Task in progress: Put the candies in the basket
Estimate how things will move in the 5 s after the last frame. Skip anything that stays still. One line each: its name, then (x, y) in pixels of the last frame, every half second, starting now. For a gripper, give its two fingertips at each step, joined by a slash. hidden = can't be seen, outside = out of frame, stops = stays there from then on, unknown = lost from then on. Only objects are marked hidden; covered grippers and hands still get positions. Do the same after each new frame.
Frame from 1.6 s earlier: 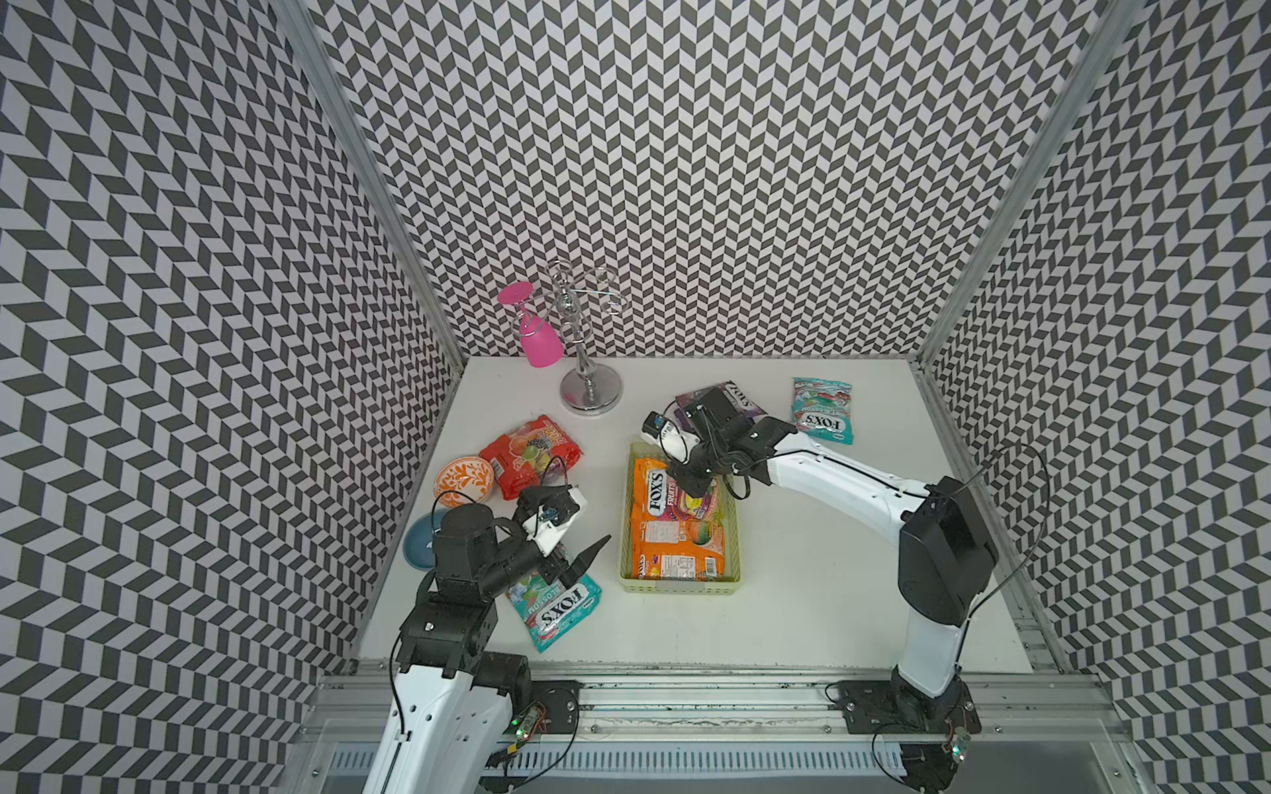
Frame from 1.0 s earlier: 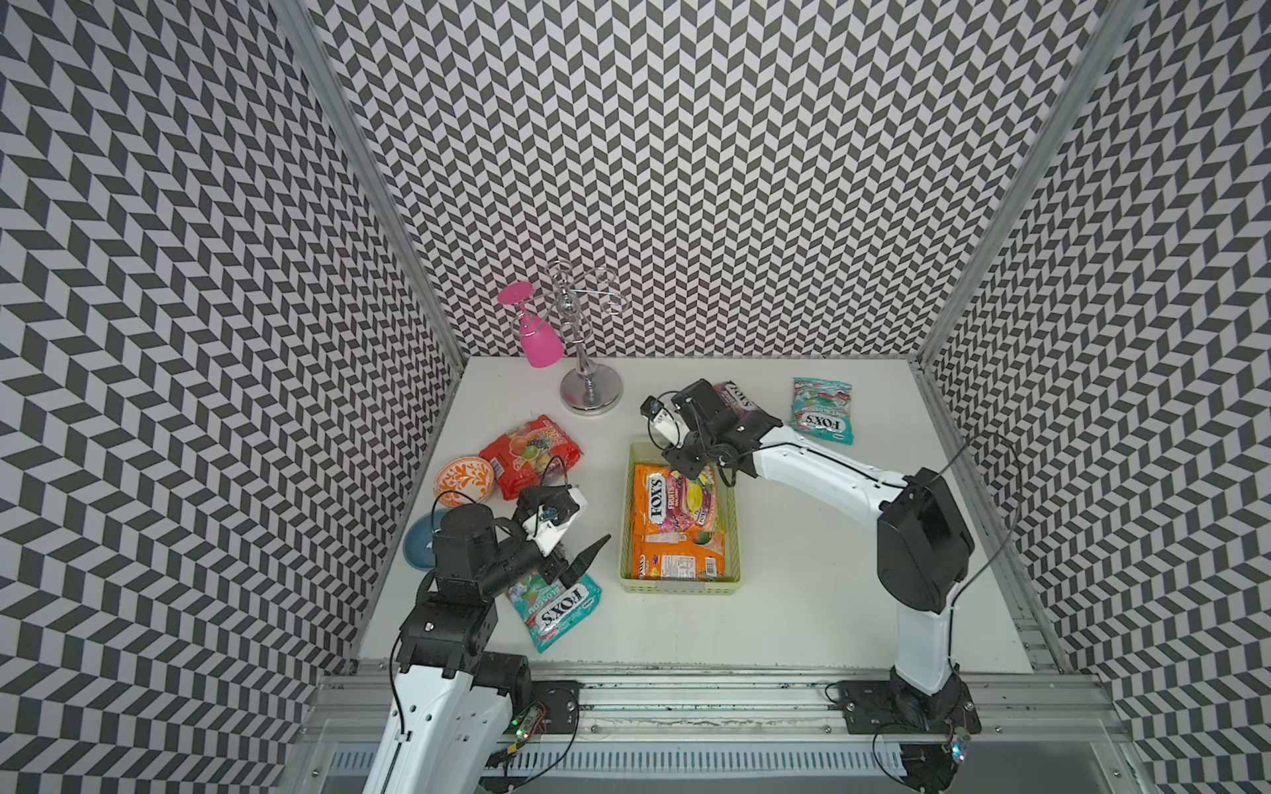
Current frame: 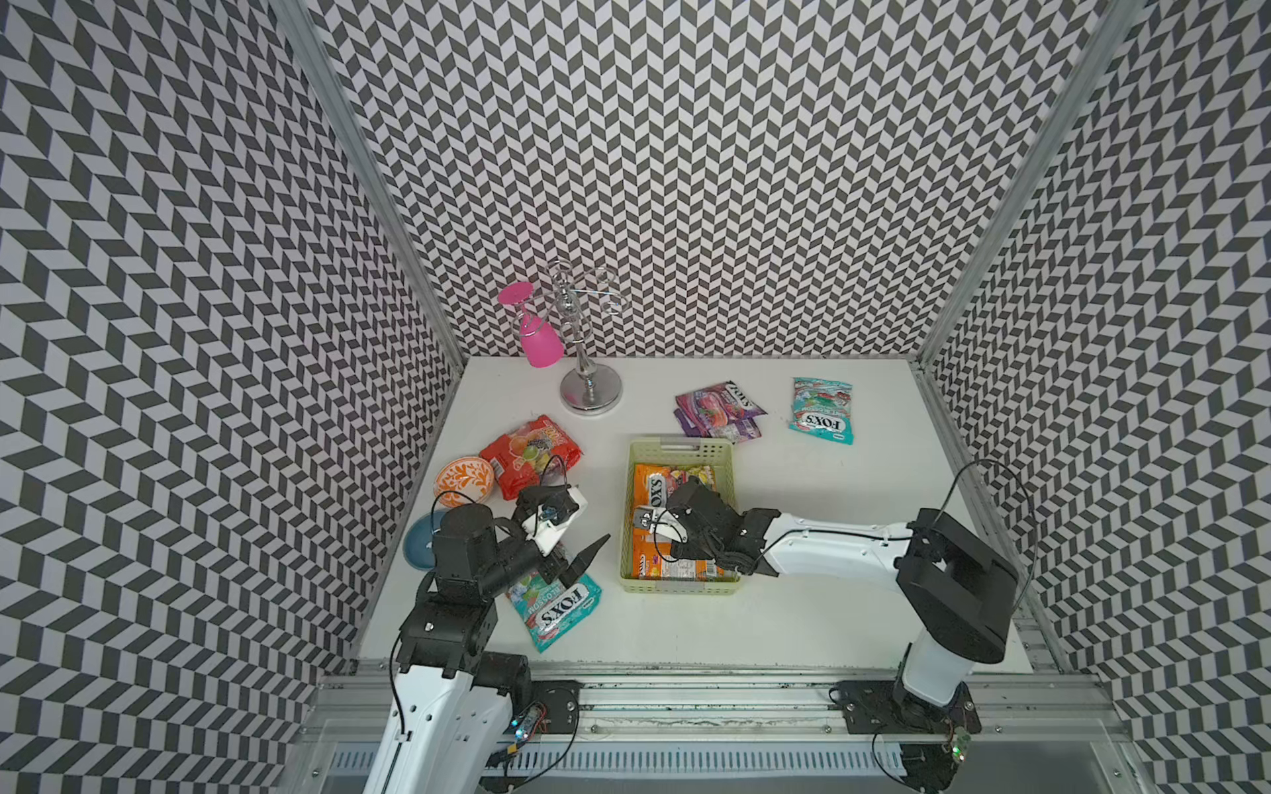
robot's right gripper: (676, 534)/(683, 496) (676, 529)/(683, 492) (673, 495)/(684, 464) (673, 515)/(682, 482) (674, 468)/(682, 456) (676, 467)/(686, 454) (701, 395)/(721, 387) (714, 399)/(731, 403) (726, 410)/(741, 422) stops

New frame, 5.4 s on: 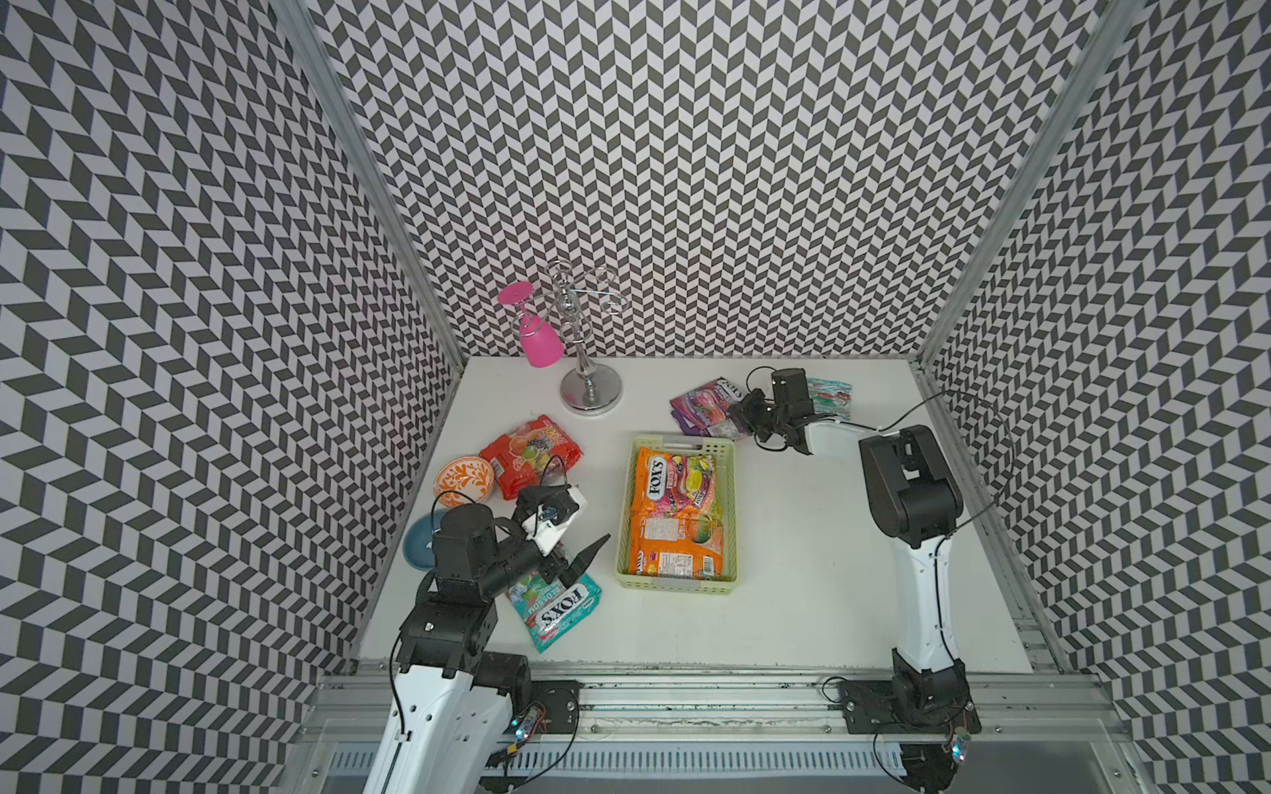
purple candy bag: (711, 403) (721, 391) (715, 357) (702, 397) (696, 469) (690, 507) (682, 532) (679, 550) stops
robot's right gripper: (729, 409)/(730, 410) (726, 383)/(727, 384) (722, 350)/(723, 351) (713, 396)/(715, 395) (692, 482)/(693, 481) (703, 511)/(703, 510) (689, 524)/(689, 523) (668, 543)/(672, 515) (690, 570)/(695, 541) (684, 556)/(687, 543) (683, 546)/(683, 545)

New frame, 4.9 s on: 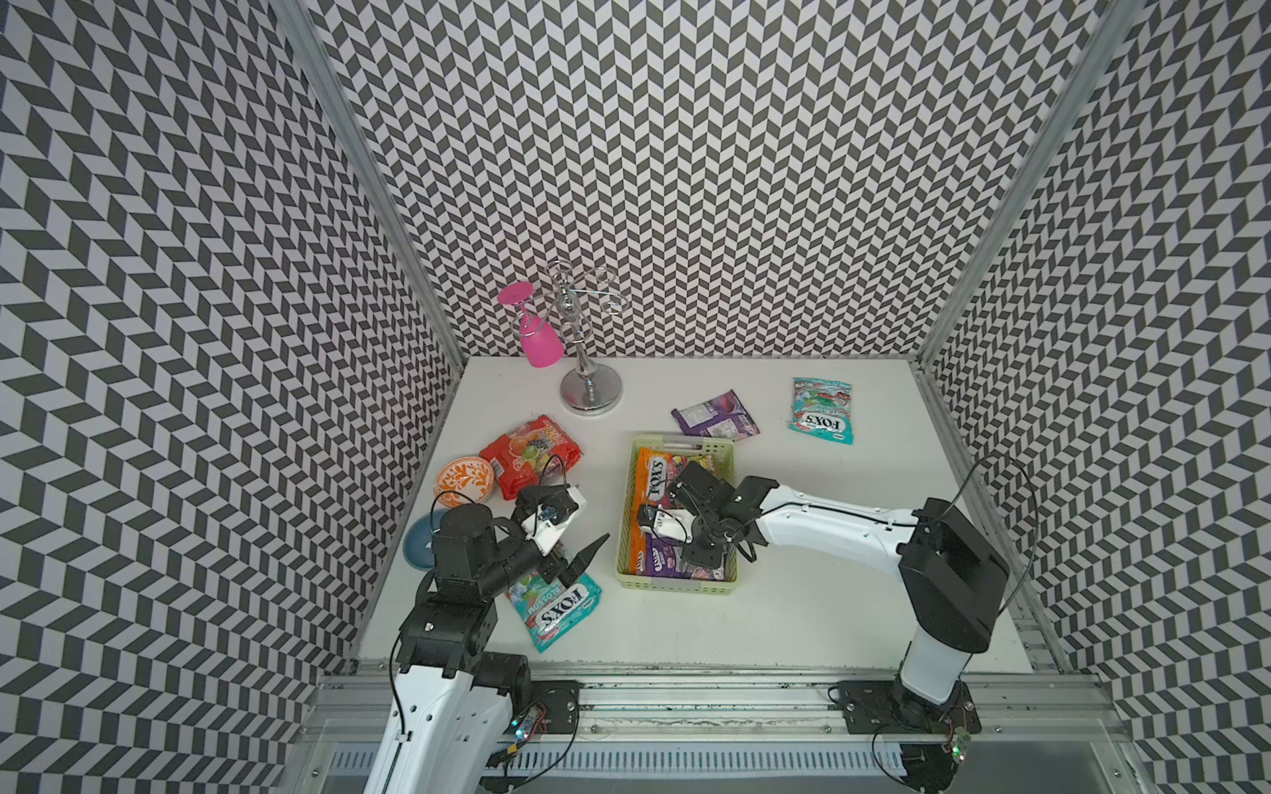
robot's left gripper: (568, 487)/(606, 534) (568, 487)/(606, 534) (568, 487)/(606, 534) (568, 487)/(606, 534) (568, 487)/(606, 534) (561, 484)/(602, 527) (558, 464)/(596, 508) (563, 503)/(571, 556) (570, 530)/(557, 575) (570, 542)/(553, 579) (576, 558)/(559, 589)
robot's right gripper: (684, 546)/(684, 545) (669, 543)/(669, 542) (661, 551)/(665, 537) (648, 540)/(650, 533) (642, 575)/(643, 574) (661, 519)/(663, 516) (716, 476)/(731, 462) (768, 462)/(812, 440) (784, 470)/(834, 447) stops

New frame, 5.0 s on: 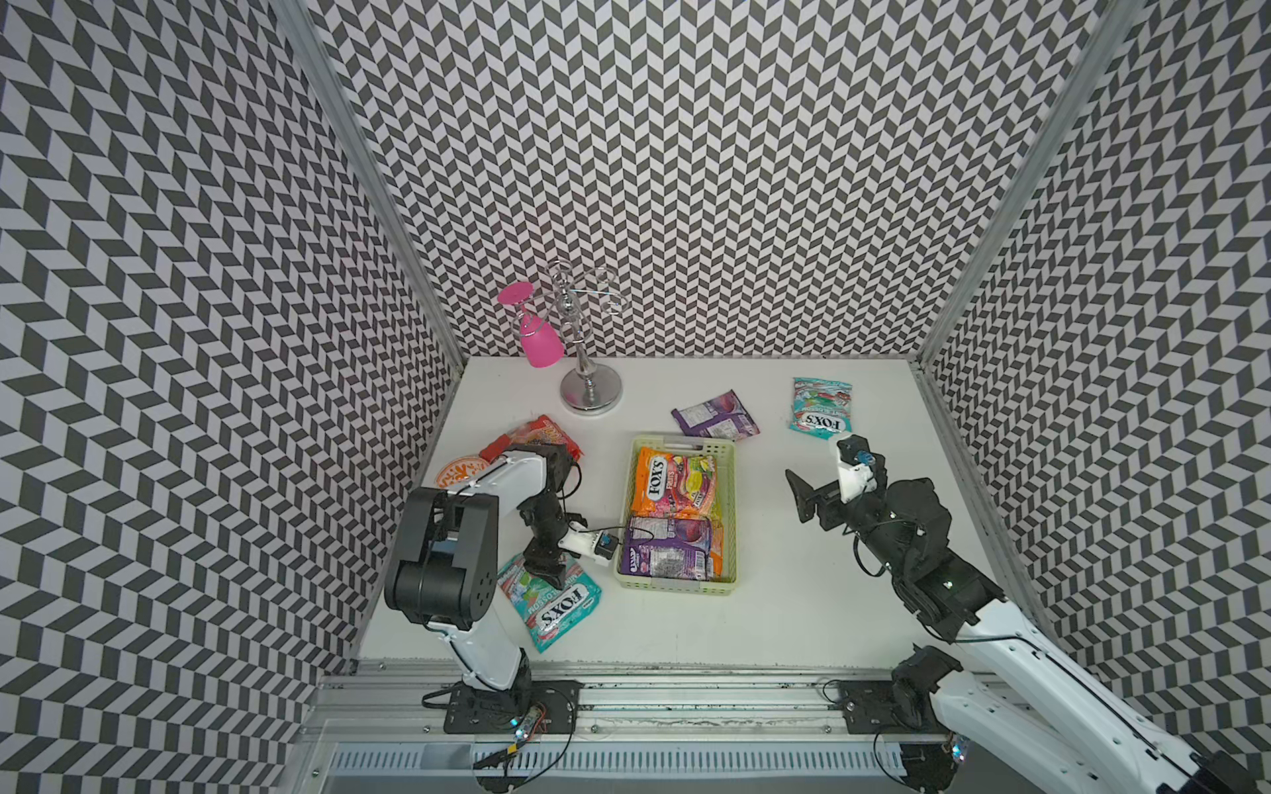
teal candy bag: (550, 597) (548, 599) (550, 532) (633, 495) (680, 520) (684, 536) (682, 541) stops
robot's left gripper: (576, 560)/(559, 590) (567, 573)/(564, 579) (557, 503)/(555, 511) (624, 454)/(625, 462) (682, 484)/(684, 490) (682, 503)/(685, 509) (680, 516)/(683, 521) (671, 517)/(674, 523) (665, 511)/(668, 517) (672, 521)/(674, 528) (673, 515)/(682, 545)

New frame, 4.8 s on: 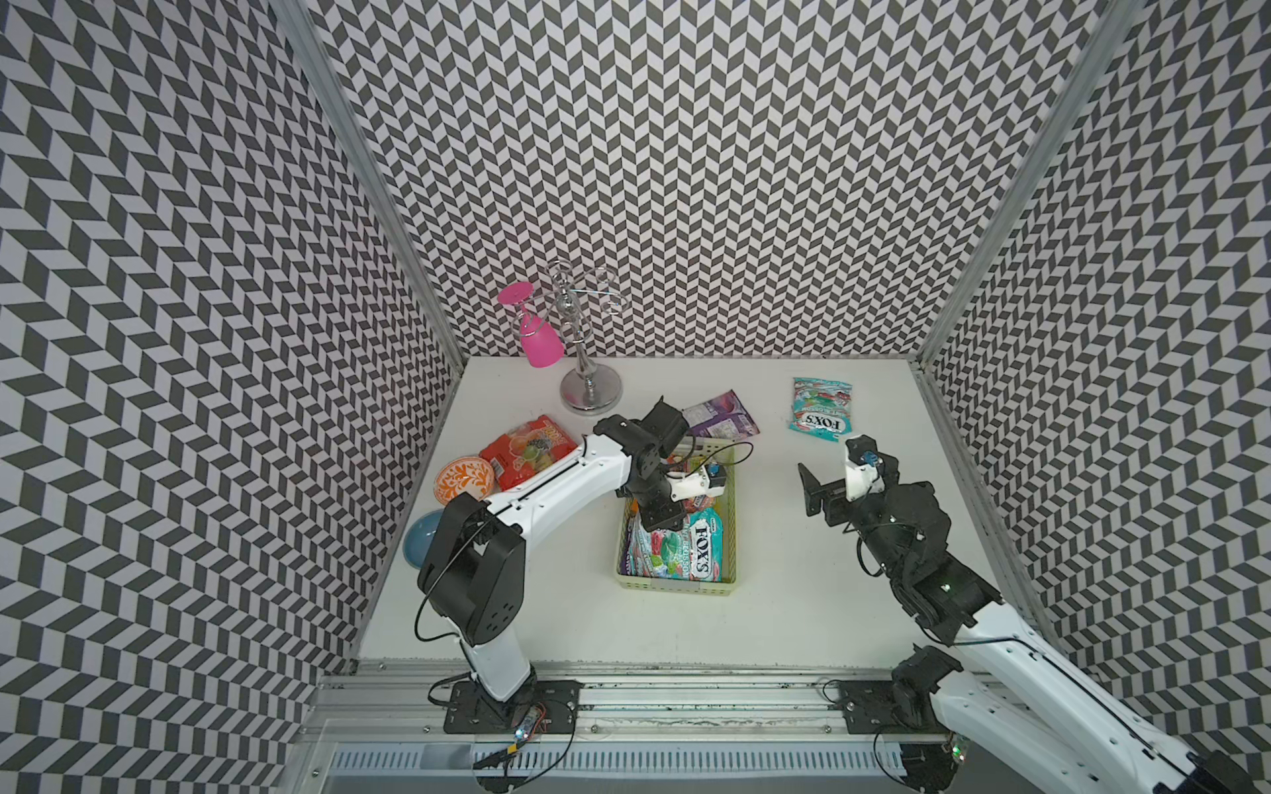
robot's left gripper: (677, 523)/(678, 529) (678, 493)/(692, 540) (669, 522)/(676, 553) (667, 532)/(673, 564) (669, 509)/(678, 545) (623, 450)/(648, 486) (582, 445)/(618, 476) (576, 438)/(616, 471) (581, 446)/(618, 484) stops
robot's right gripper: (800, 465)/(855, 448) (800, 465)/(855, 448) (800, 465)/(855, 448) (799, 466)/(853, 449) (799, 466)/(853, 449) (791, 427)/(847, 420) (777, 398)/(827, 395) (789, 391)/(831, 390) (791, 398)/(827, 397) (795, 402)/(818, 401) (805, 399)/(806, 399)

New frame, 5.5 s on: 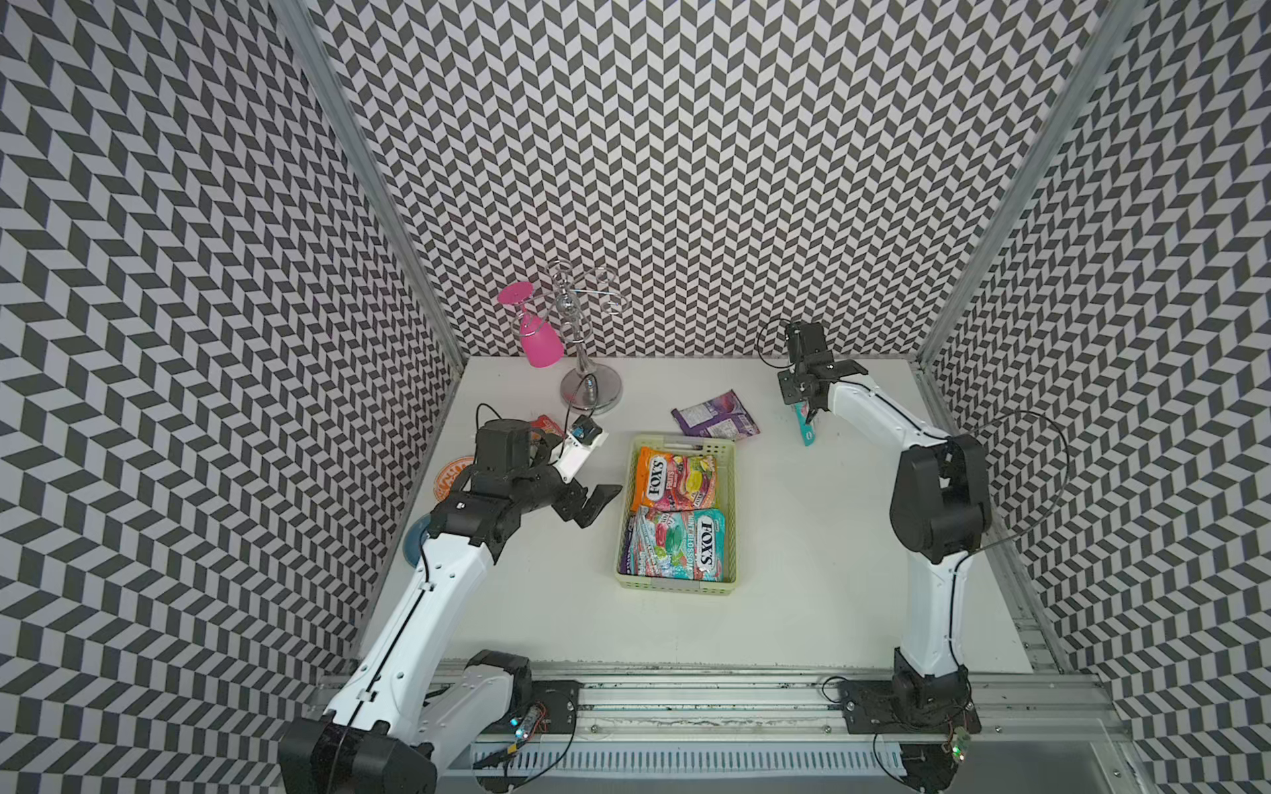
teal candy bag: (802, 411) (770, 407) (712, 409) (679, 427) (681, 447) (680, 465) (679, 477) stops
robot's right gripper: (803, 380)/(804, 380) (765, 385)/(766, 384) (709, 402)/(710, 401) (677, 421)/(677, 420) (679, 442)/(679, 441) (683, 473)/(683, 472) (667, 495)/(666, 475) (679, 475)/(682, 456) (666, 477)/(670, 458) (669, 440)/(680, 420) (698, 394)/(716, 385)

